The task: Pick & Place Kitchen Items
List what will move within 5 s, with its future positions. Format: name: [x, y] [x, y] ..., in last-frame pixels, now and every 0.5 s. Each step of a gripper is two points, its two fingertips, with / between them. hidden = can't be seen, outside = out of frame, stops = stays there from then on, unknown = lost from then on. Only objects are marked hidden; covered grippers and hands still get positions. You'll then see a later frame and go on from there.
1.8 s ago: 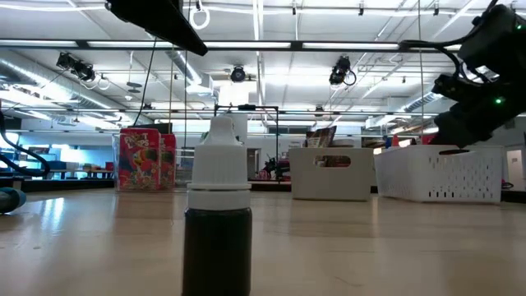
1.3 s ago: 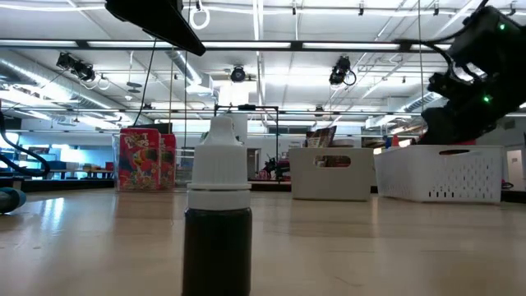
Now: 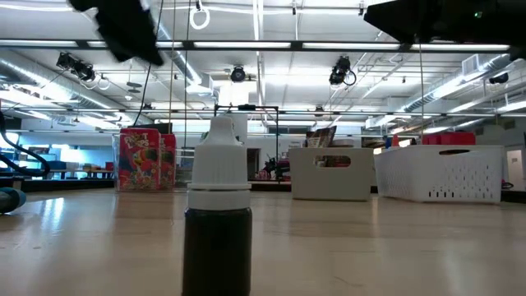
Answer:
dark tube with blue cap: [7, 200] [7, 200] [7, 200] [7, 200] [47, 196] [87, 193] [233, 118] [324, 7] [328, 12] hidden hidden
robot's left gripper: [164, 61]/[155, 37] [63, 123]/[86, 113] outside/[7, 170] outside outside [13, 223]/[21, 223] [226, 135]/[232, 133] [325, 33]/[330, 29] [330, 34]/[335, 30] stops
robot's right gripper: [366, 12]/[363, 18] [366, 11]/[364, 14] [364, 5]/[362, 7] outside/[363, 1] outside outside [356, 11]/[355, 17] [355, 3]/[350, 16] [346, 1]/[339, 15] [318, 3]/[315, 16] [316, 10]/[314, 18]

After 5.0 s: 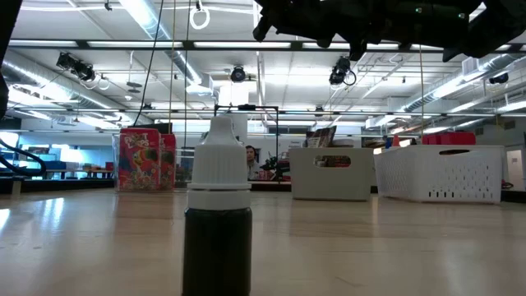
robot's left gripper: [330, 35]/[334, 31] [325, 40]/[336, 32] [314, 54]/[328, 45] [314, 54]/[329, 44] [315, 54]/[329, 44] [310, 65]/[322, 53] [283, 78]/[281, 52] [261, 52]/[241, 5] [154, 101]/[122, 58] [102, 103]/[67, 54] [96, 138]/[79, 127]
robot's right gripper: [316, 10]/[314, 18] [314, 21]/[313, 27] [347, 81]/[350, 82] [405, 124]/[411, 124] [410, 129]/[420, 129] [360, 81]/[367, 87] [341, 73]/[345, 80] [325, 59]/[326, 67] outside/[334, 11] outside outside

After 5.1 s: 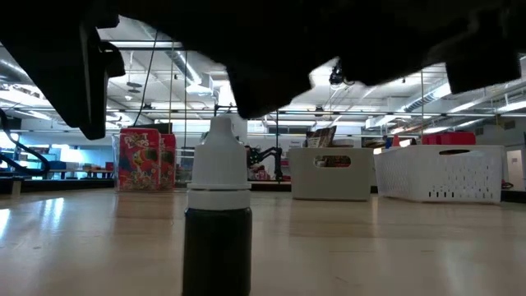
dark dropper bottle with white cap: [219, 209] [245, 167] [271, 124] [298, 82] [395, 110] hidden hidden hidden hidden hidden hidden
robot's left gripper: [96, 138]/[79, 126] [104, 136]/[87, 124] [105, 136]/[91, 124] [133, 129]/[127, 118] [166, 114]/[168, 100] [175, 110]/[179, 95] [178, 108]/[183, 91] [182, 106]/[187, 90] outside [48, 35]/outside outside
robot's right gripper: outside [172, 155]/[158, 172] [184, 207]/[175, 204] [275, 86]/[278, 85] [389, 108]/[393, 107] [408, 135]/[415, 134] [409, 151]/[417, 151] [383, 120]/[390, 121] [345, 88]/[350, 94] stops

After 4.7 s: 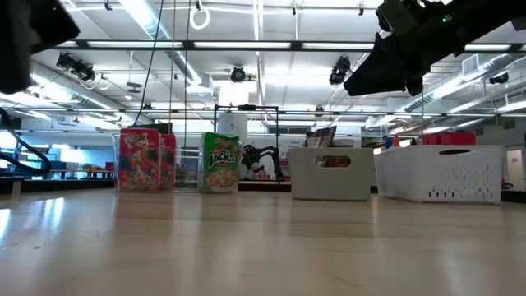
small bottle with orange label: hidden hidden hidden hidden [2, 181] [196, 158] [321, 118] [334, 107] [350, 84] stops
robot's left gripper: [7, 80]/outside outside outside outside outside [197, 149]/[199, 147] [323, 101]/[330, 98] [326, 99]/[333, 96] [343, 72]/[352, 67] stops
robot's right gripper: [345, 88]/[349, 93] [345, 88]/[349, 93] [345, 88]/[349, 93] [345, 88]/[349, 93] [345, 88]/[349, 93] [347, 84]/[347, 90] [352, 97]/[344, 104] [352, 102]/[338, 112] [340, 92]/[330, 100] [338, 95]/[332, 98] [339, 98]/[334, 102]

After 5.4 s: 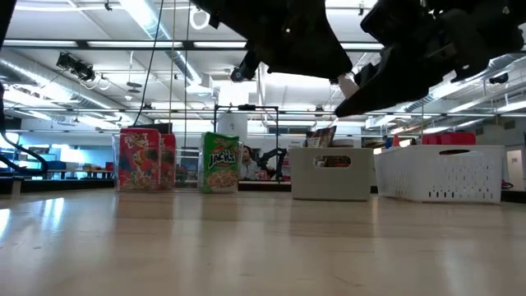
small bottle with orange label: [353, 91] [366, 116] [399, 99] hidden hidden hidden hidden hidden hidden hidden hidden
robot's left gripper: [340, 74]/[351, 68] [336, 78]/[347, 71] [349, 76]/[361, 66] [349, 75]/[360, 65] [348, 76]/[360, 66] [360, 56]/[373, 40] outside outside outside outside outside
robot's right gripper: [343, 111]/[338, 114] [357, 136]/[354, 135] [385, 111]/[387, 109] [405, 131]/[411, 129] [394, 140]/[405, 137] [342, 49]/[339, 63] [347, 49]/[342, 63] [347, 51]/[342, 64] [347, 51]/[342, 65] [348, 54]/[343, 68] [348, 57]/[343, 70]

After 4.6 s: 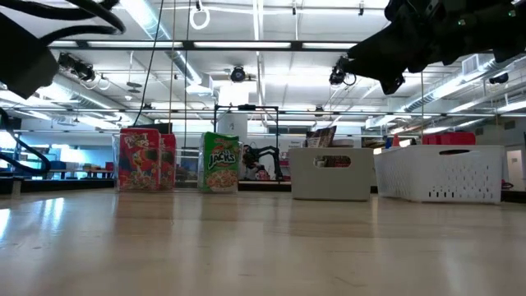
small white-capped vial: hidden hidden hidden [252, 148] [345, 97] [347, 94] [344, 96] [343, 96] [343, 96] [343, 96] [344, 101]
robot's left gripper: outside outside outside [263, 151]/[268, 149] [339, 94]/[346, 90] [338, 95]/[345, 92] [336, 95]/[344, 91] [333, 94]/[341, 91] [333, 95]/[341, 91] [332, 95]/[342, 91] [329, 98]/[348, 87]
robot's right gripper: [348, 56]/[343, 69] [348, 56]/[343, 70] [347, 57]/[343, 70] [354, 76]/[349, 87] [364, 97]/[350, 111] [361, 68]/[343, 85] [348, 83]/[338, 95] [347, 90]/[338, 102] stops

